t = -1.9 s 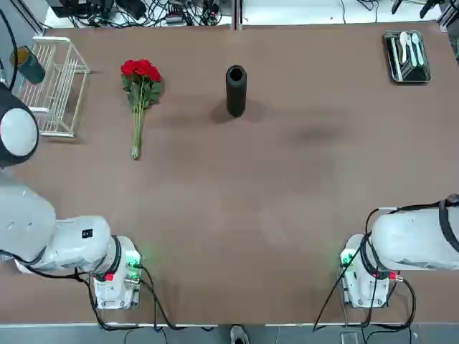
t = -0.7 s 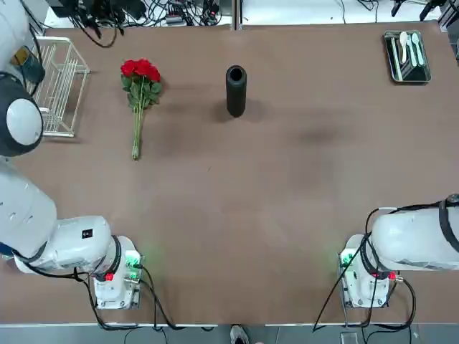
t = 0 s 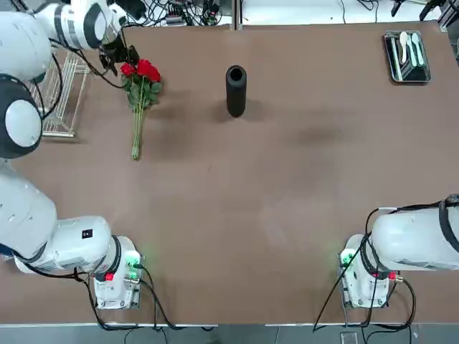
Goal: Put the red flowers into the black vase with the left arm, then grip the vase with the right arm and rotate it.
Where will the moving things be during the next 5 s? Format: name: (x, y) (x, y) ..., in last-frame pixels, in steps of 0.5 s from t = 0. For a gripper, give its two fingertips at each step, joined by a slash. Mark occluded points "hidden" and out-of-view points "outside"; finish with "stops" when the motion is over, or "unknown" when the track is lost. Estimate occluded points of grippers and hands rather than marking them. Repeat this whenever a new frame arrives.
red rose bouquet: (140, 97) (140, 97) (140, 97) (140, 97) (140, 97) (138, 95) (137, 86) (138, 69) (143, 39) (147, 10) (172, 1)
left gripper: (115, 76)/(136, 71) (120, 99)/(140, 94) (123, 107)/(142, 102) (126, 115)/(145, 111) (131, 115)/(143, 112) (134, 113)/(141, 112) (135, 102)/(141, 101) (137, 83)/(143, 81) (143, 51)/(149, 47) (148, 19)/(154, 14) (176, 10)/(182, 6)

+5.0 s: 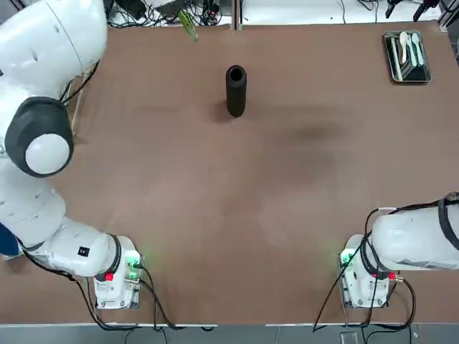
red rose bouquet: (172, 1) hidden hidden (219, 3) (222, 6) (226, 11) (227, 18) (228, 24) (228, 23) (226, 20) (225, 17)
left gripper: (176, 10)/(182, 6) outside outside (215, 9)/(223, 6) (219, 14)/(227, 11) (223, 20)/(231, 17) (225, 28)/(233, 25) (227, 36)/(235, 33) (226, 36)/(234, 32) (225, 32)/(232, 29) (223, 29)/(231, 26)

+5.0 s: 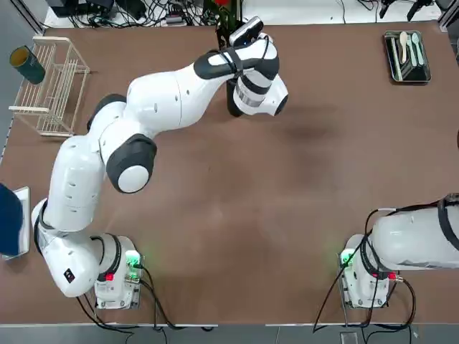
red rose bouquet: (225, 17) (227, 20) (228, 23) (230, 26) (231, 28) (231, 28) (230, 27) (229, 27) (228, 30) (227, 36) (226, 42)
left gripper: (223, 29)/(231, 26) (224, 31)/(232, 27) (226, 32)/(233, 28) (227, 33)/(235, 30) (228, 34)/(236, 30) (229, 34)/(237, 30) (228, 32)/(236, 29) (227, 33)/(235, 29) (226, 38)/(234, 34) (227, 48)/(234, 45) (226, 58)/(234, 54)

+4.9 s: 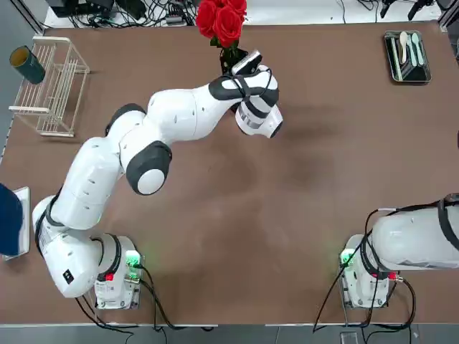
red rose bouquet: (226, 42) (229, 44) (228, 47) (228, 50) (235, 53) (236, 51) (237, 50) (237, 50) (237, 50) hidden (237, 50)
left gripper: (226, 57)/(234, 54) (229, 61)/(237, 57) (229, 63)/(237, 60) (229, 66)/(237, 62) (227, 70)/(247, 60) (226, 71)/(250, 60) (230, 73)/(252, 62) (236, 72)/(256, 57) (226, 52)/(246, 38) (203, 26)/(221, 13) outside
right gripper: (382, 18)/(410, 21) (383, 18)/(411, 21) (383, 18)/(411, 21) (384, 19)/(412, 21) (384, 19)/(412, 21) (384, 19)/(412, 21) (385, 19)/(413, 21) (385, 19)/(413, 22) (378, 20)/(406, 22) (360, 25)/(386, 27) (326, 35)/(349, 41)

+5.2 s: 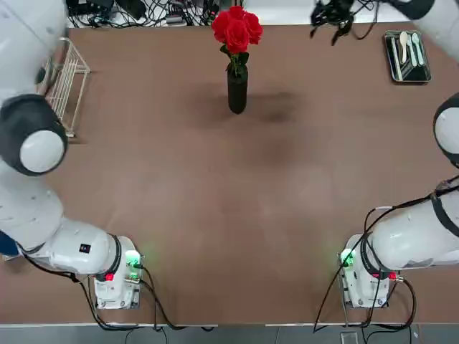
red rose bouquet: (237, 50) (237, 50) (237, 50) (237, 50) (236, 50) (235, 50) (234, 50) (235, 51) (240, 49) (243, 52) (249, 58)
black cylindrical vase: (237, 88) (237, 88) (237, 88) (237, 88) (237, 88) (237, 88) (237, 88) (235, 88) (232, 86) (246, 89) (258, 85)
right gripper: (311, 38)/(333, 45) (271, 59)/(291, 69) (257, 68)/(276, 78) (247, 71)/(266, 83) (243, 71)/(261, 84) (239, 73)/(256, 87) (237, 73)/(251, 87) (236, 71)/(247, 84) (237, 69)/(247, 82) (242, 67)/(257, 78) (250, 67)/(270, 72)

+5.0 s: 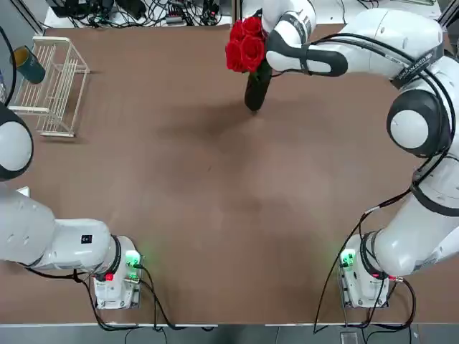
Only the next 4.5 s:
red rose bouquet: (249, 58) (247, 64) (246, 73) (245, 75) (245, 73) (245, 72) (246, 69) (248, 64) (251, 60) (252, 58)
right gripper: (250, 67)/(270, 72) (250, 70)/(269, 74) (247, 77)/(267, 81) (247, 76)/(267, 80) (247, 74)/(267, 77) (247, 71)/(267, 74) (246, 65)/(269, 68) (247, 56)/(271, 60) (250, 46)/(274, 50) (252, 40)/(276, 45)

